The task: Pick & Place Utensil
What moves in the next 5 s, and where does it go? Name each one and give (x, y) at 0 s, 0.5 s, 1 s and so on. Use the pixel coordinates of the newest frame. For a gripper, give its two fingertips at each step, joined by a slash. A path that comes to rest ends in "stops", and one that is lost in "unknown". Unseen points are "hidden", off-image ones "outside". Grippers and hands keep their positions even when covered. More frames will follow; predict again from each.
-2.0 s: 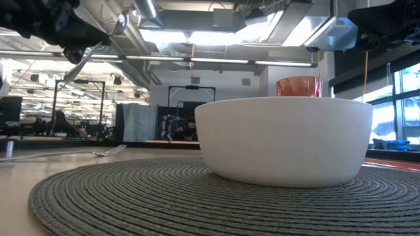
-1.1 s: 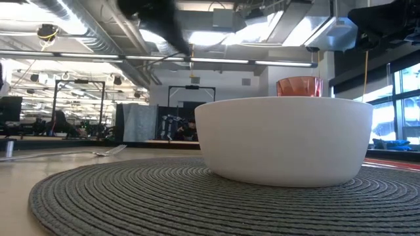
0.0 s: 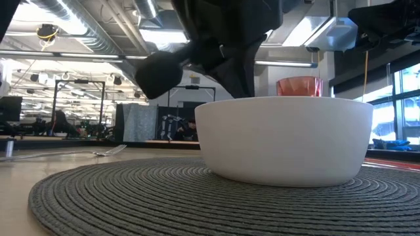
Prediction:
robot's left gripper: (248, 102)/(247, 103) (246, 116)/(245, 117) (248, 123)/(245, 125) (247, 125)/(243, 127) (244, 123)/(240, 125) (240, 122)/(234, 125) (236, 84)/(228, 90) (162, 13)/(162, 13) (134, 16)/(134, 16) (109, 21)/(109, 21) (112, 23)/(112, 23)

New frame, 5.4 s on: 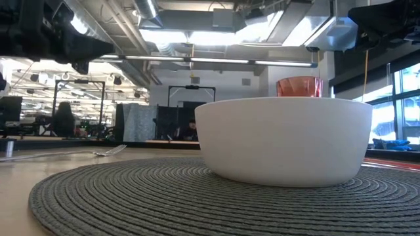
metal fork: (64, 153) (64, 153) (64, 153) (64, 153) (64, 153) (64, 153) (64, 153) (65, 153) (68, 153) (71, 153) (85, 105)
robot's left gripper: (114, 48)/(114, 48) (113, 52)/(113, 52) (113, 60)/(113, 60) (112, 63)/(112, 63) (114, 54)/(114, 54) (122, 60)/(122, 60) (107, 115)/(108, 115) (89, 138)/(92, 139) (81, 155)/(85, 158) (82, 162)/(83, 162) (107, 114)/(107, 115)

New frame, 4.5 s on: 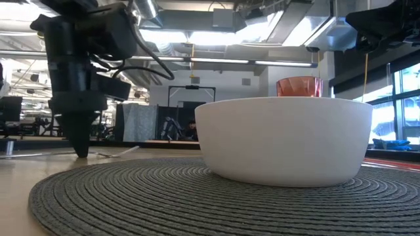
metal fork: (71, 153) (85, 105) (90, 82) (89, 77) (113, 66) (143, 54) (201, 56) (205, 87) (208, 100) (215, 106) (220, 112)
robot's left gripper: (82, 162)/(83, 162) (107, 114)/(107, 115) (107, 57)/(107, 57) (102, 66)/(101, 66) (107, 60)/(107, 59) (156, 45)/(156, 45) (219, 48)/(219, 48) (232, 96)/(232, 96) (253, 93)/(253, 93) (258, 113)/(258, 113) (260, 119)/(260, 118)

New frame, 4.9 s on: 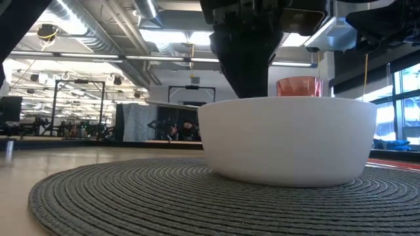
robot's left gripper: (259, 120)/(260, 120) (241, 79)/(240, 76) outside outside (124, 3)/(124, 2) (111, 19)/(111, 19) (97, 34)/(96, 34) (112, 55)/(112, 55) (117, 47)/(117, 47) (117, 43)/(117, 43) (117, 42)/(117, 42)

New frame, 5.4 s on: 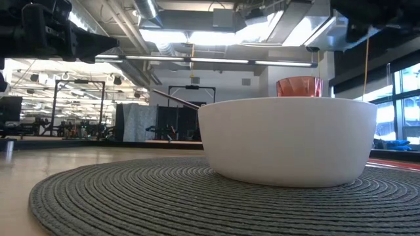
red translucent cup: (299, 117) (299, 117) (299, 117) (299, 117) (299, 117) (295, 107) (300, 101) (308, 96) (316, 91) (315, 95) (313, 98)
robot's right gripper: (333, 1)/(332, 2) (297, 6)/(296, 10) (303, 30)/(298, 32) (314, 60)/(305, 62) (315, 83)/(306, 83) (307, 85)/(306, 85) (324, 47)/(323, 47) (337, 74)/(335, 75) (325, 44)/(322, 46) (328, 50)/(326, 51) (331, 61)/(319, 65)

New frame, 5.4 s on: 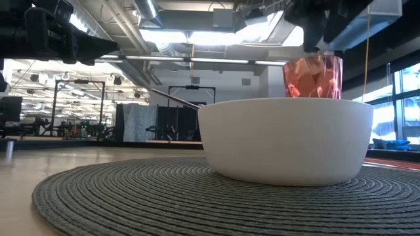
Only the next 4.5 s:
robot's right gripper: (324, 37)/(306, 46) outside/(328, 1) (386, 81)/(390, 83) (367, 119)/(373, 120) (366, 148)/(374, 148) (346, 119)/(350, 123) (391, 108)/(392, 109) (371, 100)/(377, 99) (351, 104)/(360, 105) (340, 139)/(350, 139)

